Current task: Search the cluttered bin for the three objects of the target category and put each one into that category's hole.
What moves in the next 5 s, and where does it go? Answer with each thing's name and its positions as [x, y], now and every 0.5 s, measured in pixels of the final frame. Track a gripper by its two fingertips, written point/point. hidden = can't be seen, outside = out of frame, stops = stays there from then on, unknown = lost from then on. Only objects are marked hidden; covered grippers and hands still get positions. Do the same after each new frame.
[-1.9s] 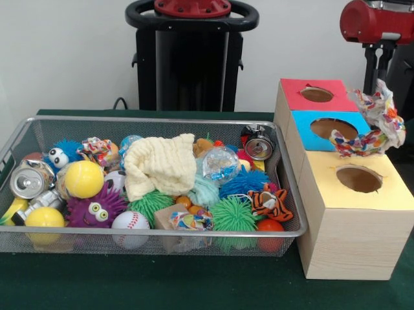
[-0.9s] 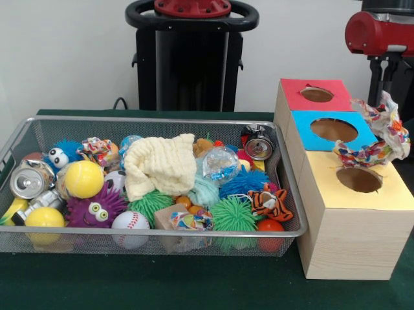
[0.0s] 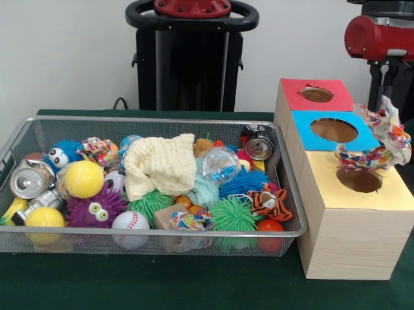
crumpled colorful wrapping paper: [381, 138] [375, 141] [371, 148] [369, 153] [371, 155] [374, 154] [374, 154] [374, 155] [374, 159] [373, 162] [377, 166]
gripper: [375, 110]/[375, 110] [361, 113]/[361, 113] [351, 120]/[351, 120] [346, 128]/[346, 128] [357, 128]/[357, 128] [362, 127]/[362, 127] [362, 127]/[362, 127] [362, 128]/[362, 128] [357, 136]/[357, 136] [355, 140]/[355, 140] [367, 144]/[367, 144]

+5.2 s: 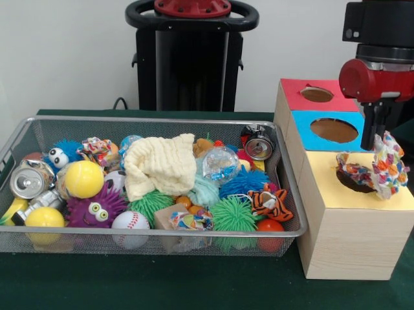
crumpled colorful wrapping paper: [378, 167] [380, 169] [377, 168] [373, 167] [372, 167] [373, 167] [377, 167] [378, 167] [378, 166] [379, 165] [361, 171]
gripper: [368, 147]/[368, 147] [369, 157]/[369, 157] [362, 162]/[362, 162] [352, 165]/[352, 165] [350, 165]/[350, 165] [350, 164]/[350, 164] [363, 161]/[342, 163] [366, 161]/[344, 163] [366, 160]/[344, 162] [367, 154]/[345, 156] [372, 145]/[349, 147]

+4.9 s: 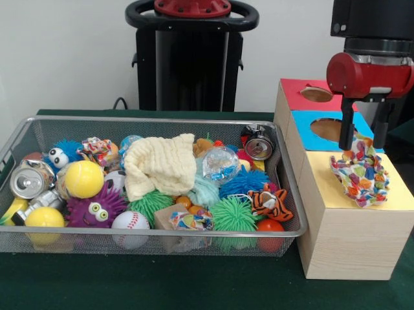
gripper: [372, 146]/[349, 147] [365, 137]/[341, 138] [362, 136]/[337, 137] [362, 136]/[337, 137] [362, 136]/[338, 137] [365, 136]/[341, 137] [367, 137]/[348, 138] [361, 138]/[361, 138] [379, 140]/[379, 140] [379, 147]/[379, 147] [378, 149]/[378, 149]

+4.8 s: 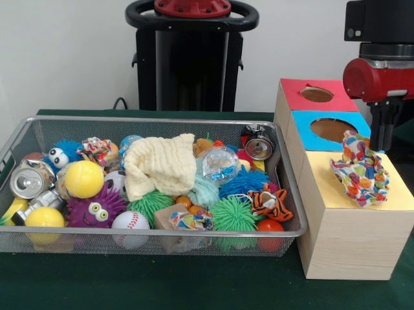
gripper: [378, 149]/[378, 149] [377, 150]/[377, 150] [375, 153]/[375, 153] [374, 156]/[374, 156] [373, 159]/[373, 159] [370, 162]/[370, 162] [369, 163]/[369, 163] [369, 165]/[369, 165] [370, 174]/[370, 174] [365, 184]/[365, 184] [362, 189]/[362, 189]

